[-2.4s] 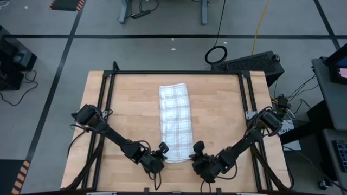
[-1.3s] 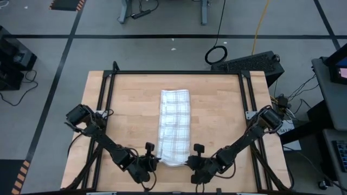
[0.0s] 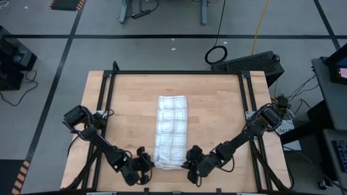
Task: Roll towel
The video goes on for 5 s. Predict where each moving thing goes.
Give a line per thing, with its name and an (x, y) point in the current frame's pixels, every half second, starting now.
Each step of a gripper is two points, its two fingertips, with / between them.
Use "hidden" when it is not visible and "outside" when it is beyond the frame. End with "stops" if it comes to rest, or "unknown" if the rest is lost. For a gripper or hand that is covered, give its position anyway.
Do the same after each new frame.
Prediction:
robot's left gripper: (156, 165)/(156, 166) (156, 163)/(157, 163) (160, 161)/(160, 164) (159, 155)/(160, 166) (161, 155)/(160, 166) (166, 152)/(164, 165) (168, 152)/(165, 166) (165, 155)/(162, 171) (160, 156)/(159, 172) (154, 157)/(153, 173) (157, 162)/(156, 177)

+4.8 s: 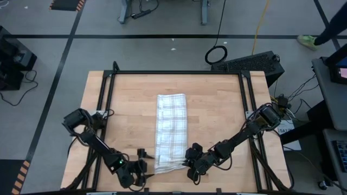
robot's left gripper: (155, 159)/(154, 175) (159, 157)/(158, 173) (163, 154)/(162, 170) (164, 161)/(164, 164) (160, 169)/(160, 170) (153, 172)/(152, 179) (153, 167)/(151, 182) (162, 170)/(158, 184) (160, 172)/(156, 186) (165, 170)/(160, 184) (162, 173)/(161, 176)
robot's right gripper: (182, 164)/(182, 164) (182, 164)/(182, 163) (182, 164)/(182, 163) (182, 164)/(182, 163) (182, 172)/(182, 171) (180, 171)/(180, 170) (181, 169)/(181, 169) (181, 170)/(181, 170) (181, 168)/(181, 168) stops

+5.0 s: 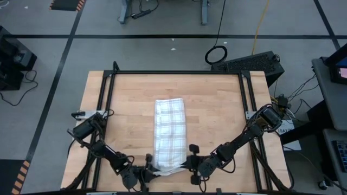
robot's left gripper: (162, 173)/(161, 176) (158, 168)/(158, 169) (159, 167)/(159, 168) (160, 169)/(160, 170) (160, 169)/(160, 170) (160, 167)/(161, 170) (153, 168)/(153, 178) (149, 166)/(148, 177) (152, 155)/(155, 164) (145, 166)/(144, 177) (152, 162)/(152, 172)
robot's right gripper: (180, 166)/(180, 166) (180, 166)/(180, 166) (181, 167)/(182, 160) (186, 178)/(186, 166) (177, 173)/(178, 164) (175, 166)/(175, 165) (174, 163)/(174, 163) stops

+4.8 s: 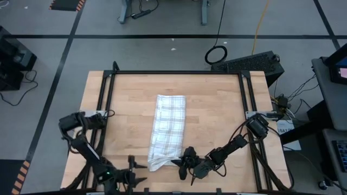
robot's left gripper: (148, 168)/(148, 178) (152, 162)/(153, 165) (146, 167)/(146, 171) (150, 163)/(152, 172) (154, 158)/(154, 159) (154, 157)/(154, 158) (154, 156)/(156, 160) (148, 167)/(148, 173) (152, 157)/(153, 162) stops

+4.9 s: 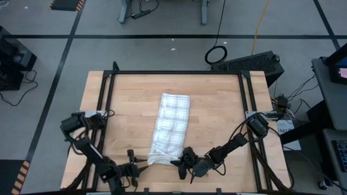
white plaid towel: (171, 130) (170, 132) (168, 138) (168, 141) stops
robot's left gripper: (148, 160)/(149, 166) (152, 158)/(152, 159) (153, 173)/(153, 173) (155, 165)/(155, 165) (151, 172)/(151, 176) (143, 181)/(143, 187) (150, 170)/(150, 179) (153, 163)/(154, 167) (155, 160)/(155, 163) (146, 172)/(146, 175) (152, 168)/(152, 177)
robot's right gripper: (172, 163)/(172, 162) (172, 164)/(172, 163) (174, 176)/(174, 176) (175, 177)/(175, 176) (174, 179)/(174, 178) (173, 177)/(173, 176) (173, 176)/(173, 176) (174, 175)/(174, 175) stops

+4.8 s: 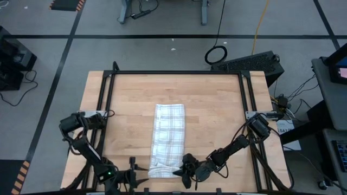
robot's left gripper: (149, 171)/(149, 179) (154, 169)/(154, 170) (157, 164)/(157, 164) (158, 163)/(158, 163) (159, 162)/(159, 162) (159, 163)/(159, 163) (158, 163)/(158, 163) (158, 162)/(158, 162) (156, 162)/(156, 166) (160, 167)/(159, 178) (164, 162)/(163, 171)
robot's right gripper: (175, 173)/(175, 173) (176, 175)/(176, 174) (179, 175)/(180, 169) (189, 179)/(189, 171) (180, 178)/(179, 170) (177, 175)/(176, 164) (178, 176)/(178, 166) (176, 170)/(176, 160) (176, 168)/(177, 161) stops

